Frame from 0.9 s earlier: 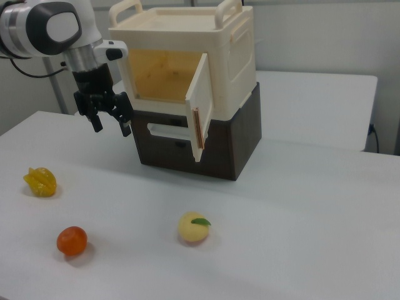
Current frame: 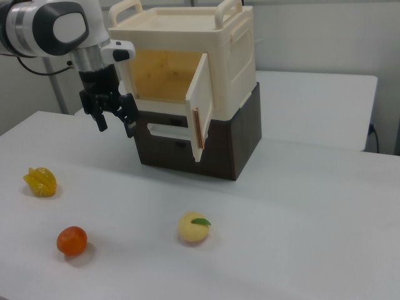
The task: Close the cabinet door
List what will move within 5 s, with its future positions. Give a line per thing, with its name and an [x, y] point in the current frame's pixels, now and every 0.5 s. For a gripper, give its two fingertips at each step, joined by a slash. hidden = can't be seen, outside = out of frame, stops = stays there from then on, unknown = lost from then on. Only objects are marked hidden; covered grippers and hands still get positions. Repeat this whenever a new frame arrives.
cream cabinet door with copper handle: [200, 106] [200, 106] [200, 106] [200, 106] [200, 106] [200, 106] [200, 106] [179, 100] [163, 93] [166, 86] [169, 80]
gripper: [132, 136]/[106, 130] [130, 139]/[110, 135] [122, 139]/[122, 139] [130, 115]/[129, 115] [156, 79]/[156, 79] [200, 79]/[200, 79] [208, 94]/[208, 94] [184, 90]/[183, 90] [159, 77]/[159, 77] [161, 79]/[161, 79] [139, 109]/[139, 109]

